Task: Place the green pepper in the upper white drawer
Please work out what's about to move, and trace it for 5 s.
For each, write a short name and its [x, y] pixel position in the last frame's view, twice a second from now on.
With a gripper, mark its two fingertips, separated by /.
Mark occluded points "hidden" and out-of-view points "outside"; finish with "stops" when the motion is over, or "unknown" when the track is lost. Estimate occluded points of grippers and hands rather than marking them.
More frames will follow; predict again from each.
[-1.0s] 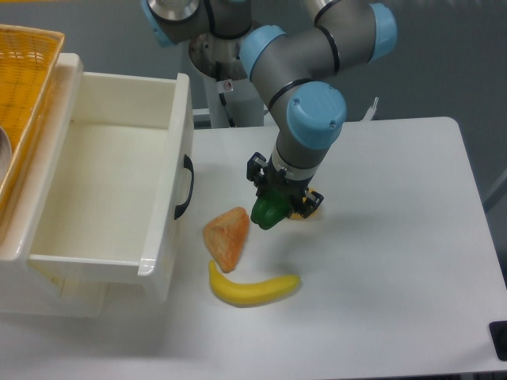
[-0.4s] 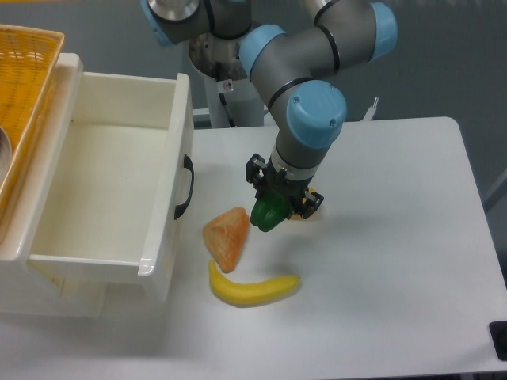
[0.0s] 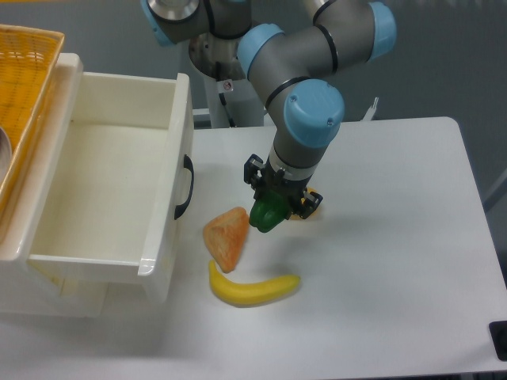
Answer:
green bell pepper: [269, 211] [260, 204] [249, 191] [237, 171] [203, 155] [164, 146] [144, 151] [127, 156] [120, 161] [117, 165] [119, 170]
gripper: [270, 216]/[258, 209] [263, 212]/[249, 205] [249, 196]/[234, 189] [238, 175]/[221, 170] [219, 159]/[199, 152] [166, 153]/[145, 144] [143, 158]/[121, 146] [131, 167]/[109, 155] [123, 173]/[99, 159] [124, 176]/[93, 158] [126, 176]/[90, 155]

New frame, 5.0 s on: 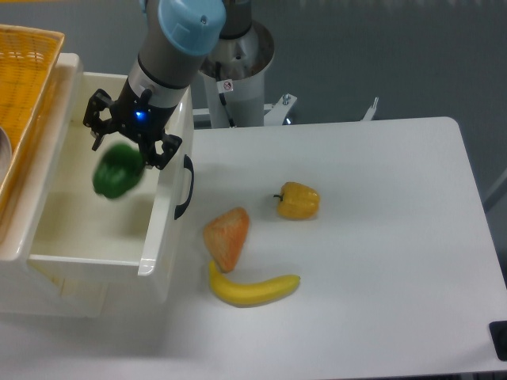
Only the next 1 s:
green bell pepper: [119, 170] [141, 208] [134, 198]

